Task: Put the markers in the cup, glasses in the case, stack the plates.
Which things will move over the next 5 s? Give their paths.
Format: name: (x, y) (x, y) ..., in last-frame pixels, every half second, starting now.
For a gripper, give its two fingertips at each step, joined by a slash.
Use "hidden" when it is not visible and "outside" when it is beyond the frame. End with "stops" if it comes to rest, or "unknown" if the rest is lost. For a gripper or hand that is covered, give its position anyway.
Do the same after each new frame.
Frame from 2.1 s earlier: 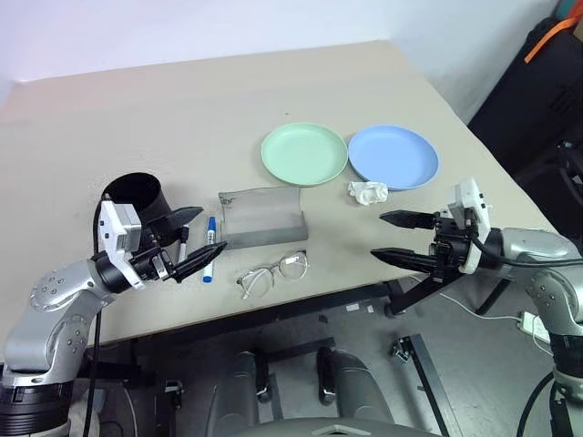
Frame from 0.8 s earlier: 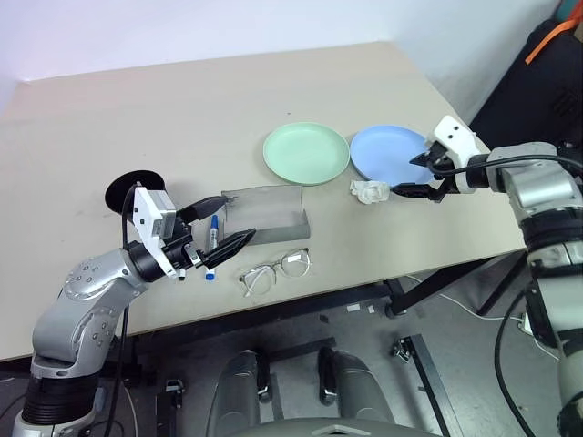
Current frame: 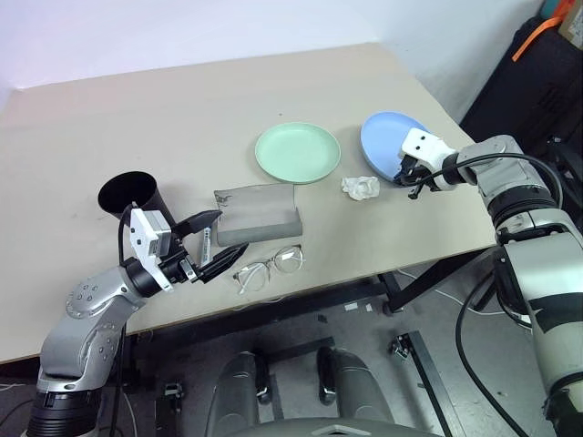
blue plate: (398, 148) (371, 115) (283, 105) (277, 144) (280, 146) stops
crumpled white tissue: (361, 188) (358, 187) (355, 186) (353, 186) (352, 186) (351, 186) (350, 183) (347, 170) (292, 138) (286, 167) (284, 167)
gray glasses case: (258, 215) (255, 215) (252, 216) (250, 216) stops
black-capped marker: (178, 251) (174, 253) (171, 254) (169, 254) stops
blue-capped marker: (206, 247) (203, 248) (200, 249) (199, 249) stops
black cup: (138, 208) (134, 210) (130, 211) (128, 211) (127, 212) (125, 213) (124, 213) (124, 213) (125, 212) (124, 213) (121, 214)
left gripper: (222, 211)/(249, 243) (220, 215)/(246, 246) (221, 208)/(248, 241) (220, 200)/(250, 234) (220, 200)/(250, 233) (220, 200)/(250, 233) (218, 200)/(248, 232) (213, 200)/(242, 234) (209, 200)/(241, 231) (207, 206)/(238, 237) (180, 222)/(211, 253)
right gripper: (399, 172)/(394, 179) (370, 143)/(365, 147) (287, 137)/(283, 143) (282, 168)/(278, 174) (309, 169)/(299, 180) (335, 170)/(320, 186) (356, 171)/(339, 189) (355, 171)/(351, 177) (300, 137)/(294, 145) (294, 132)/(281, 155) (274, 180)/(274, 206)

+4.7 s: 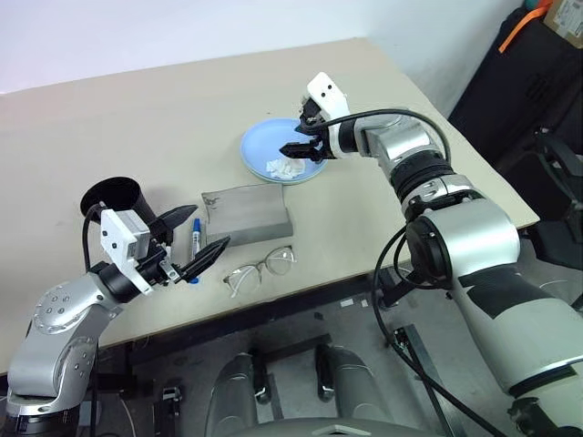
blue plate: (283, 149) (283, 147) (271, 152) (271, 150) (271, 149) (270, 148) (268, 148) stops
crumpled white tissue: (285, 168) (283, 167) (273, 168) (272, 167) (272, 166) (271, 165) stops
clear-framed glasses: (261, 269) (259, 269) (251, 272) (250, 272) (250, 272) (248, 269) (246, 242) (238, 209) (230, 209) (233, 226) (235, 234)
gray glasses case: (247, 217) (245, 216) (236, 220) (235, 220) (234, 219) (234, 218) (232, 218) (231, 218) (231, 218) (231, 220) (233, 225)
black-capped marker: (167, 255) (166, 255) (157, 260) (156, 260) (155, 260) stops
blue-capped marker: (196, 250) (194, 250) (185, 256) (184, 255) (183, 255) stops
black cup: (122, 214) (120, 214) (109, 220) (108, 220) (107, 220) (107, 218) (105, 218) stops
left gripper: (198, 207)/(230, 237) (169, 233)/(199, 264) (169, 235)/(200, 267) (172, 237)/(204, 268) (175, 238)/(208, 270) (177, 241)/(209, 273) stops
right gripper: (295, 128)/(279, 150) (261, 214)/(271, 243) (246, 251)/(260, 278) (246, 257)/(257, 278) (247, 263)/(255, 279) (245, 266)/(251, 275) (243, 240)/(247, 245) (234, 208)/(237, 213) (225, 209)/(227, 214) (227, 221)/(230, 231) (225, 213)/(228, 235)

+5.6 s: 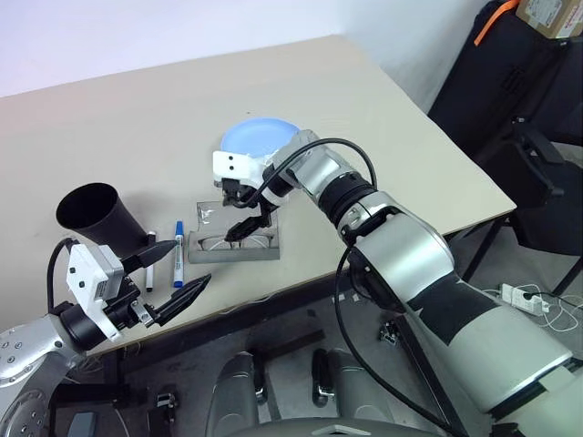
gray glasses case: (235, 231) (235, 231) (235, 231) (235, 231) (227, 243) (228, 251) (226, 252) (226, 252) (227, 252) stops
left gripper: (178, 241)/(211, 275) (175, 241)/(207, 274) (171, 238)/(204, 271) (168, 238)/(200, 269) (166, 244)/(199, 274) (155, 254)/(188, 283) (152, 251)/(187, 278) (131, 255)/(168, 277) (126, 259)/(165, 272) (126, 261)/(168, 267) (134, 262)/(176, 263)
right gripper: (223, 204)/(225, 240) (240, 197)/(240, 222) (260, 194)/(259, 208) (274, 193)/(272, 198) (259, 214)/(258, 218) (250, 231)/(249, 236) (243, 248)/(242, 253) (250, 226)/(250, 230) (261, 215)/(261, 219) (272, 210)/(271, 214) (281, 205)/(281, 209)

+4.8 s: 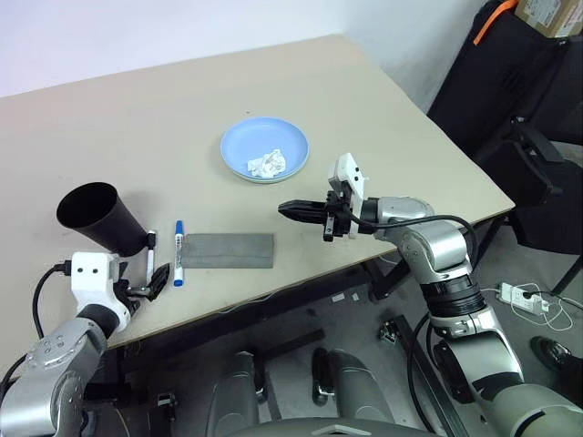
black-capped marker: (150, 260) (155, 257) (156, 256) (163, 255) (172, 230) (120, 137) (120, 157) (119, 178) (116, 200) (102, 230) (103, 232)
blue-capped marker: (179, 253) (186, 251) stops
left gripper: (126, 262)/(169, 263) (139, 261)/(178, 261) (144, 263)/(167, 261) (158, 262)/(165, 263) (167, 239)/(175, 241) (123, 157)/(134, 158) (96, 161)/(117, 163) (70, 165)/(101, 168) (51, 170)/(93, 175) (64, 177)/(118, 191) (108, 215)/(156, 229)
right gripper: (279, 207)/(278, 210) (283, 205)/(283, 208) (285, 204)/(284, 208) (286, 203)/(285, 207) (286, 206)/(285, 210) (282, 213)/(282, 217) (282, 212)/(282, 216) (281, 211)/(281, 215) (282, 210)/(281, 213) (286, 208)/(285, 211) (289, 201)/(289, 205)

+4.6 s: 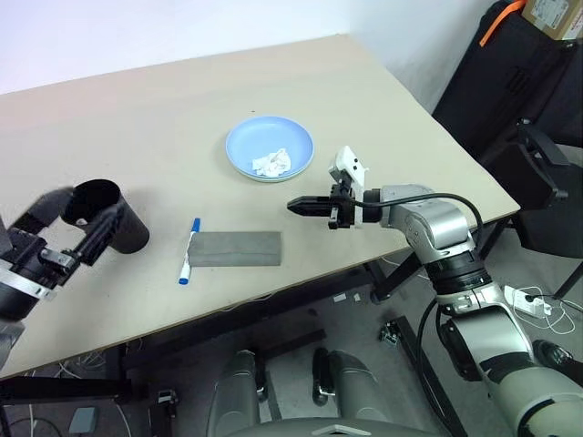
blue plate: (270, 147) (270, 147) (271, 147) (284, 145) (291, 143) (290, 142) stops
crumpled white tissue: (271, 163) (271, 163) (272, 163) (285, 160) (292, 158) (291, 156) stops
gray glasses case: (234, 249) (234, 249) (237, 247) (248, 239) (255, 234) (253, 233) stops
black-capped marker: (103, 231) (102, 232) (105, 231) (126, 216) (139, 208) (136, 208) (133, 209) stops
blue-capped marker: (189, 251) (189, 251) (190, 251) (200, 240) (200, 222) (182, 176) (146, 124) (91, 83) (70, 96) (88, 131) (132, 167)
black cup: (105, 216) (104, 216) (105, 216) (125, 203) (137, 195) (134, 194) (131, 195) stops
left gripper: (73, 188)/(125, 203) (116, 222)/(163, 236) (156, 248)/(197, 257) (179, 247)/(200, 253) (189, 238)/(200, 240) (175, 201)/(186, 202) (144, 160)/(157, 160) (96, 124)/(110, 123) (78, 136)/(92, 133) (73, 151)/(92, 149) (78, 153)/(106, 152)
right gripper: (287, 204)/(287, 208) (289, 200)/(289, 204) (291, 198)/(291, 201) (293, 199)/(293, 202) (293, 200)/(293, 203) (293, 200)/(293, 204) (293, 201)/(293, 205) (289, 181)/(289, 185) (287, 171)/(287, 175) (288, 174)/(288, 178) (289, 177)/(289, 181)

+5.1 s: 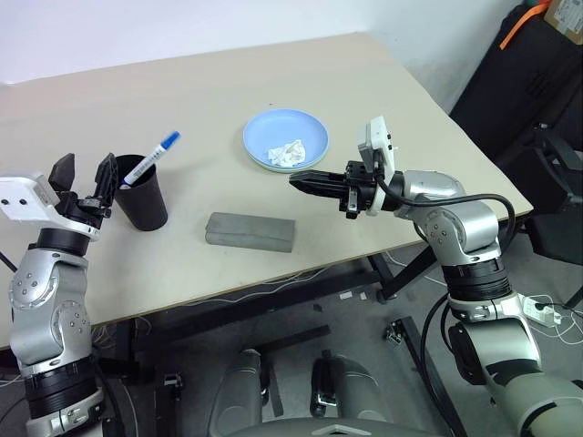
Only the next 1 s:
black-capped marker: (135, 203) (184, 188) (195, 170)
blue-capped marker: (146, 164) (185, 176) (188, 168)
black cup: (136, 192) (171, 179) (177, 162)
left gripper: (73, 153)/(112, 152) (71, 156)/(118, 155) (92, 185)/(134, 194)

